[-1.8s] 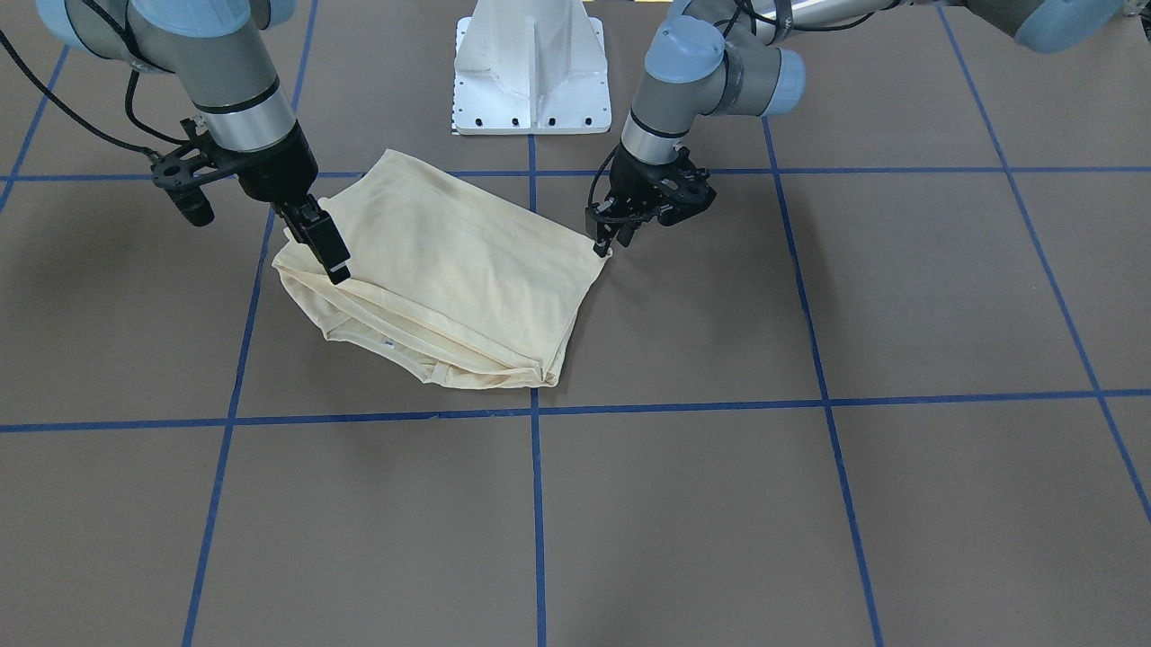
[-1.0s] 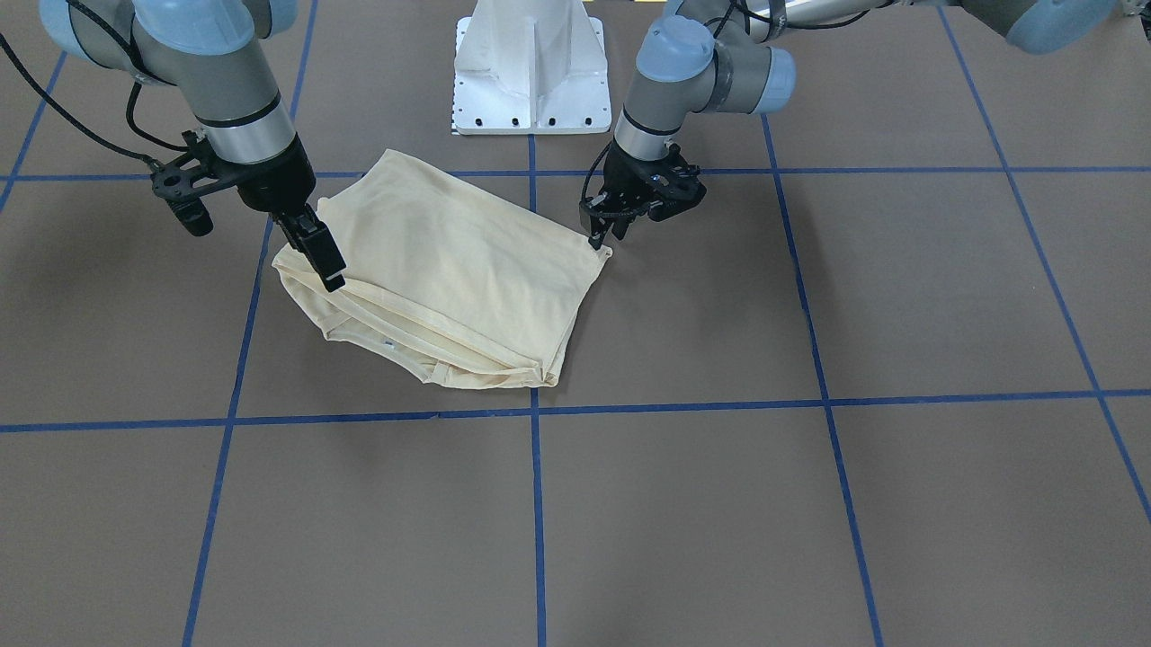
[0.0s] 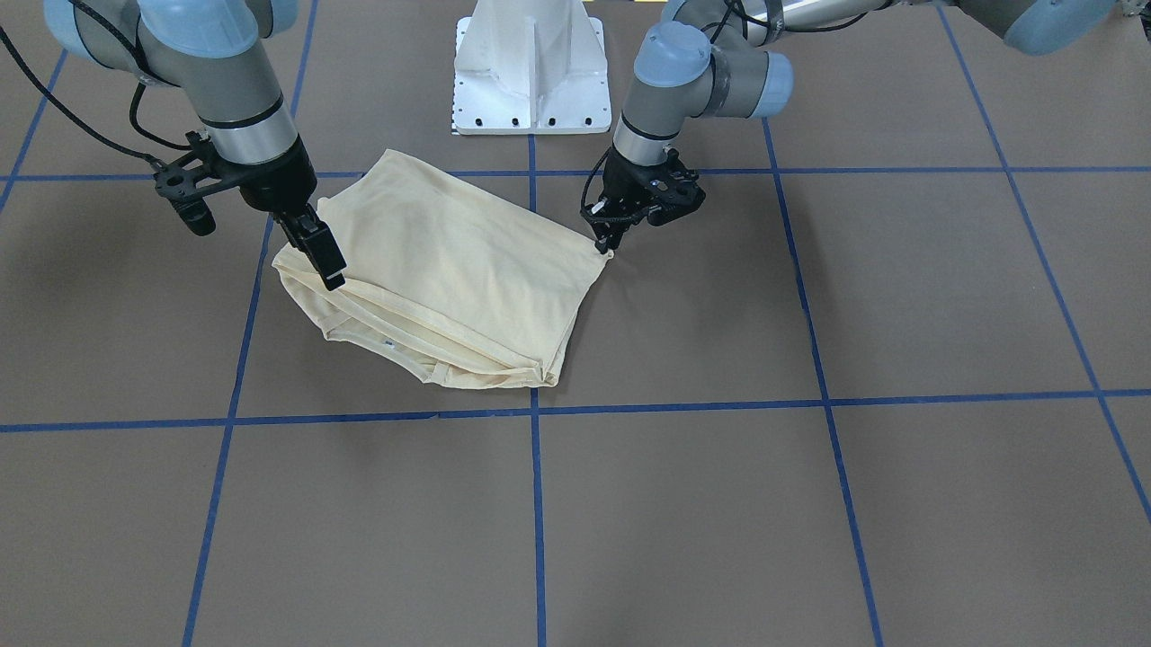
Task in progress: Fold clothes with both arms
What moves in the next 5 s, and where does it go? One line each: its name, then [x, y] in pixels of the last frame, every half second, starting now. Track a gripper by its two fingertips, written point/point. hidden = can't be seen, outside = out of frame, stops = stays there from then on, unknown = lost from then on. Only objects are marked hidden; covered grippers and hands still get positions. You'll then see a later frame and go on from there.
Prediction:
cream shirt: [444, 279] [451, 281] [457, 283] [495, 313] [534, 347] stops
robot's left gripper: [610, 249]/[600, 253] [609, 254]/[603, 257] [612, 265]/[611, 266] [647, 355]/[647, 355] [701, 474]/[686, 479] [727, 441]/[693, 449] [733, 429]/[699, 437] [733, 429]/[699, 436] [732, 428]/[699, 435] [731, 422]/[698, 430] [731, 416]/[697, 423]
robot's right gripper: [336, 286]/[303, 247] [336, 286]/[303, 247] [336, 286]/[303, 247] [334, 286]/[301, 246] [358, 287]/[323, 248] [432, 252]/[399, 218] [469, 224]/[443, 194] [461, 234]/[437, 204] [455, 239]/[435, 214] [456, 240]/[439, 217] [449, 233]/[448, 232]

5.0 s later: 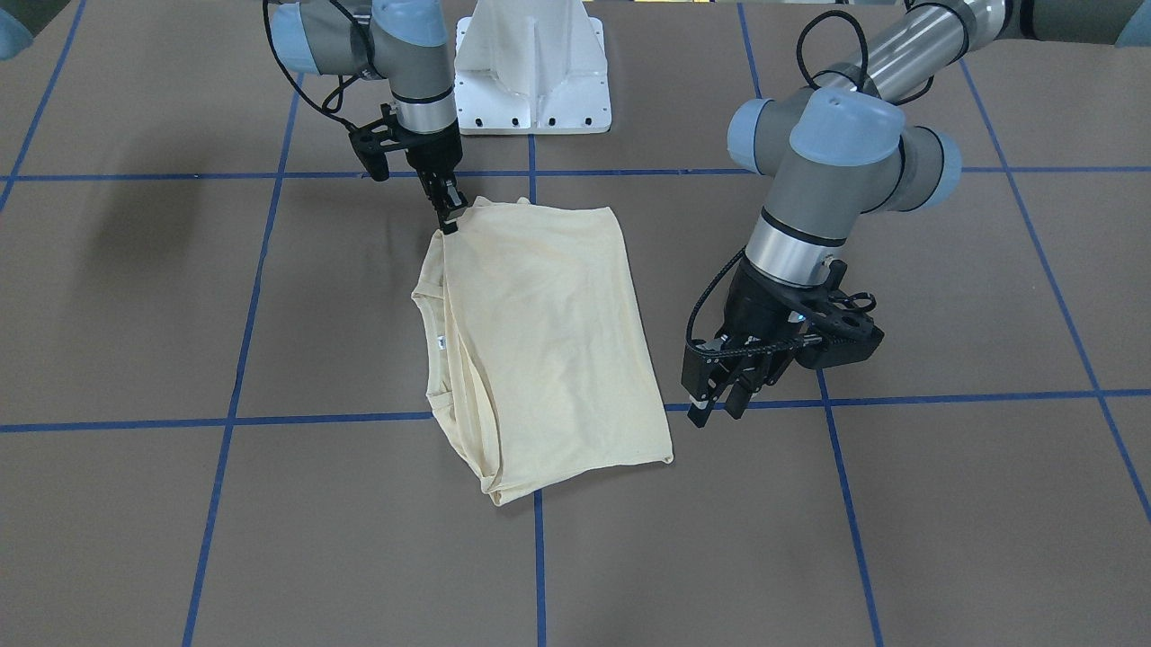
cream shirt: [534, 347] [534, 346] [533, 345] [532, 343] [532, 343] [532, 343] [532, 343] [531, 342] [531, 340] [528, 330] [525, 317]
robot's left gripper: [731, 416]/[697, 423] [736, 407]/[702, 415] [675, 296]/[650, 303] [628, 216]/[608, 223] [620, 212]/[601, 220] [609, 205]/[593, 211] [606, 205]/[591, 210] [600, 210]/[594, 212] [596, 209]/[596, 209] [593, 173]/[593, 173] [584, 126]/[584, 126]
robot's right gripper: [449, 233]/[448, 232] [448, 226]/[447, 225] [442, 219]/[441, 217] [443, 216]/[442, 215] [443, 215]/[442, 214] [443, 216]/[442, 214] [443, 215]/[442, 214] [442, 214]/[441, 213] [441, 214]/[440, 213] [427, 197]/[426, 196] [404, 158]/[403, 157]

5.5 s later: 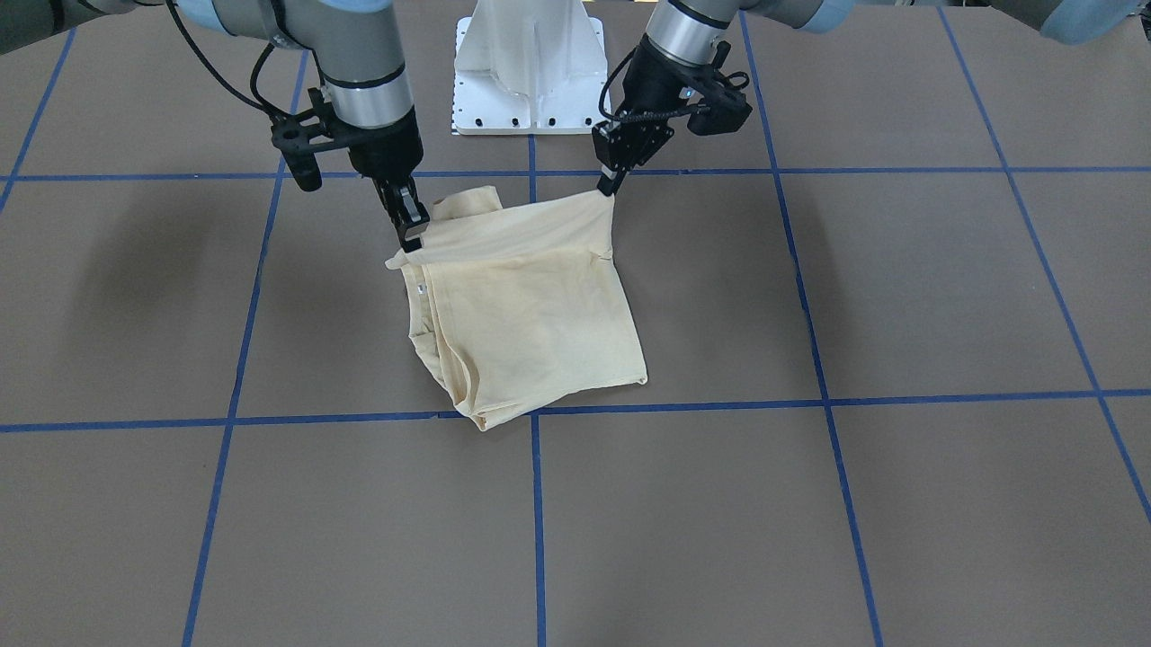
cream shirt: [522, 304] [528, 327] [534, 349] [533, 352] stops
robot's left gripper: [606, 200]/[606, 200] [636, 312]/[635, 312] [653, 374]/[651, 375] [725, 404]/[687, 416] [769, 389]/[713, 396] [902, 367]/[837, 356] [1125, 344]/[1044, 319] outside outside outside outside
robot's right gripper: [413, 253]/[413, 251] [445, 360]/[444, 358] [456, 414]/[454, 412] [413, 503]/[384, 469] [293, 510]/[241, 463] [79, 474]/[11, 447] outside outside outside outside outside

